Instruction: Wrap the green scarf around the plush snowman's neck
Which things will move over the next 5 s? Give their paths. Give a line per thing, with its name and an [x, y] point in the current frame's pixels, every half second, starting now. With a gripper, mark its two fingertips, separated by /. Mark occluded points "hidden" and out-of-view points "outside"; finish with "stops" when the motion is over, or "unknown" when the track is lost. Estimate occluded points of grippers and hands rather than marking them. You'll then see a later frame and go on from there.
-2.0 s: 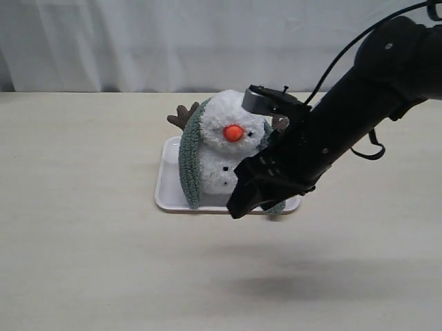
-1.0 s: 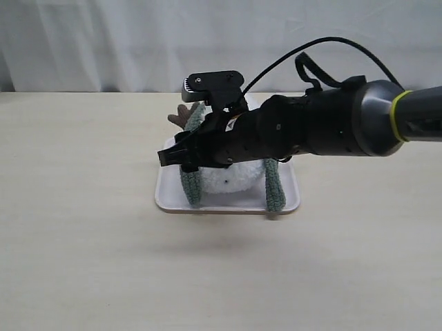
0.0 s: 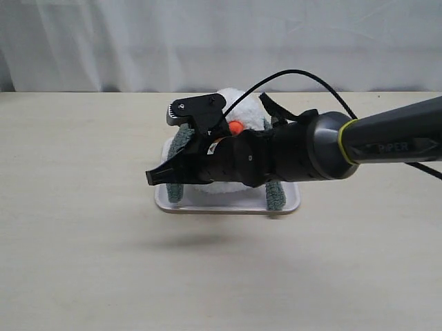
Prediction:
green scarf: [227, 157] [232, 157] [240, 161] [240, 160] [235, 157] [234, 159] [232, 162] stops
robot's right gripper: [176, 163]/[181, 162] [186, 156]/[189, 154] [213, 177]/[216, 176] [208, 185]/[218, 178] [184, 155]/[207, 143] [204, 89]/[206, 88] [200, 111]/[202, 110] [197, 124]/[199, 123] [167, 109]/[187, 101] [144, 145]/[179, 131] [151, 156]/[188, 145]

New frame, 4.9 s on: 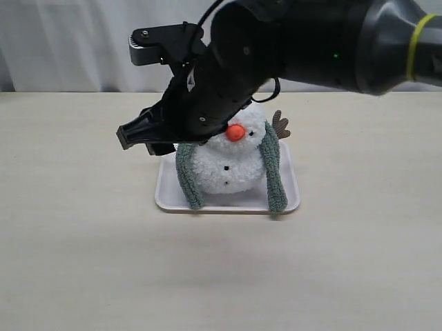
green scarf: [232, 161] [232, 161] [232, 161] [234, 165] [239, 167] [244, 170] [249, 174] [249, 170] stops
robot's right gripper: [148, 146]/[185, 134] [165, 207]/[198, 196] [170, 200]/[199, 191] [188, 202]/[191, 201] [225, 198]/[227, 196] [247, 204]/[249, 202] [251, 212]/[252, 211] [254, 212]/[275, 195] [268, 203]/[302, 185] [274, 192]/[306, 178] [277, 193]/[281, 191]

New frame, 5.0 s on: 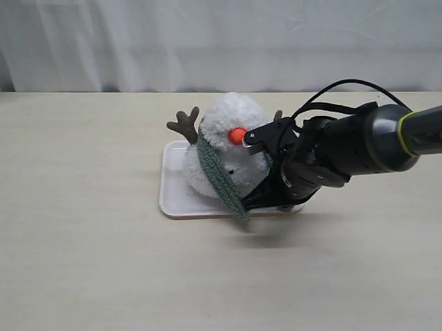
green scarf: [245, 170] [236, 175] [233, 177] [233, 175] [233, 174] [233, 174] [232, 175] [233, 175] [236, 172] [241, 170] [244, 170]
robot's right gripper: [277, 193]/[281, 191] [245, 205]/[247, 204] [229, 215]/[246, 213] [219, 216]/[251, 213] [218, 212]/[243, 207] [230, 217]/[233, 216] [230, 219]/[233, 219] [230, 218]/[234, 217] [213, 217]/[247, 207] [214, 201]/[251, 192] [224, 163]/[265, 156]

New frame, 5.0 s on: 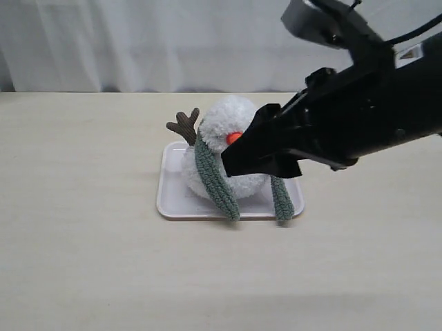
robot's right gripper: [224, 163]/[265, 156] outside outside outside outside outside outside outside outside outside outside

